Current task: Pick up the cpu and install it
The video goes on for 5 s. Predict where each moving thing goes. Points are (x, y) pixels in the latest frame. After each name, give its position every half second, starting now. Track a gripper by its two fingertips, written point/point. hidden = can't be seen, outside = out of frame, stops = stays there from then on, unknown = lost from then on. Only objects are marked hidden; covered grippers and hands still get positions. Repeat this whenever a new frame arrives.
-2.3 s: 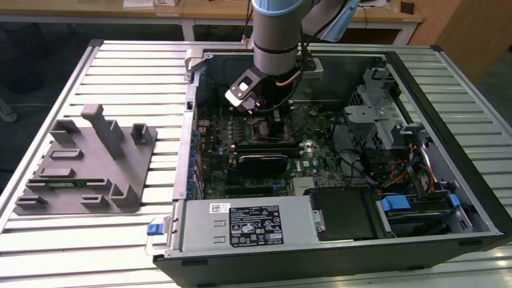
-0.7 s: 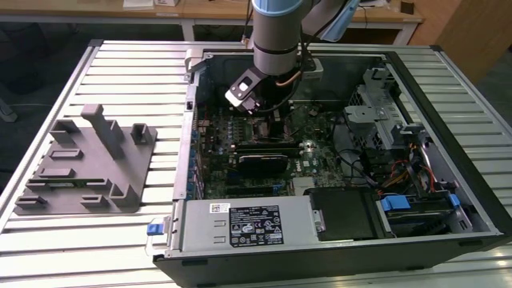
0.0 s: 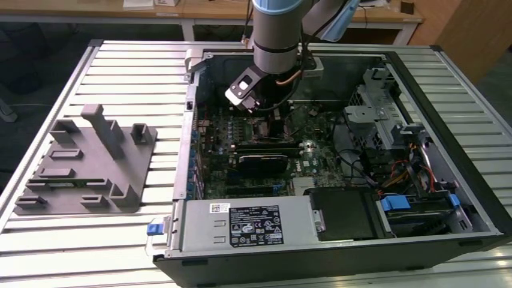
gripper: (272, 137)/(269, 121) (272, 137)/(269, 120) (272, 137)/(269, 120) (272, 135)/(269, 118) (272, 134)/(269, 117) (272, 132)/(270, 115) (273, 132)/(270, 115) (273, 132)/(270, 115) (272, 130)/(270, 117) (272, 128)/(270, 121) (271, 124)/(271, 124)

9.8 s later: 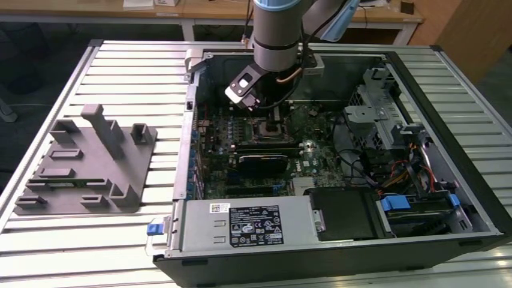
gripper: (271, 129)/(271, 129) (271, 127)/(271, 127) (271, 124)/(271, 124) (272, 121)/(272, 121) (272, 119)/(272, 119) (272, 116)/(272, 116) (273, 114)/(273, 114) (273, 111)/(273, 111) stops

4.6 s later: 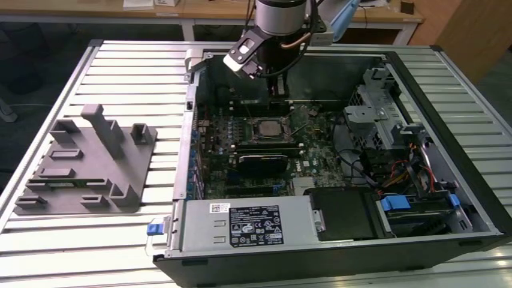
gripper: (274, 108)/(274, 108) (274, 108)/(274, 108) (274, 107)/(274, 107) (274, 105)/(274, 104) (274, 105)/(274, 104) (276, 105)/(276, 104) (279, 105)/(279, 104) (282, 104)/(282, 104) (287, 104)/(287, 104) (290, 104)/(290, 104) (294, 104)/(294, 104)

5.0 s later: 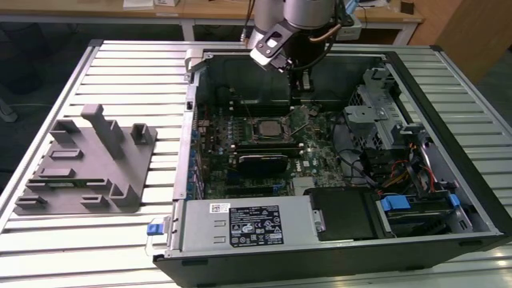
gripper: (294, 104)/(294, 104) (297, 104)/(297, 104) (300, 104)/(300, 104) (304, 104)/(304, 104) (308, 104)/(308, 104) (311, 104)/(311, 104) (314, 105)/(314, 105) (314, 107)/(314, 107) (316, 108)/(316, 108) stops

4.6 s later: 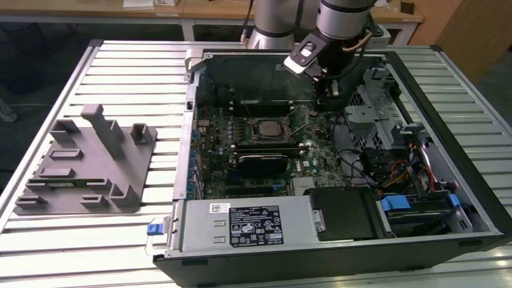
gripper: (318, 109)/(318, 109) (318, 110)/(318, 110) (318, 111)/(318, 111) (318, 112)/(318, 111) (315, 112)/(315, 112) (315, 112)/(315, 112) (316, 113)/(316, 113) (315, 115)/(315, 115) (313, 116)/(313, 116) (307, 116)/(307, 116) (299, 116)/(299, 116)

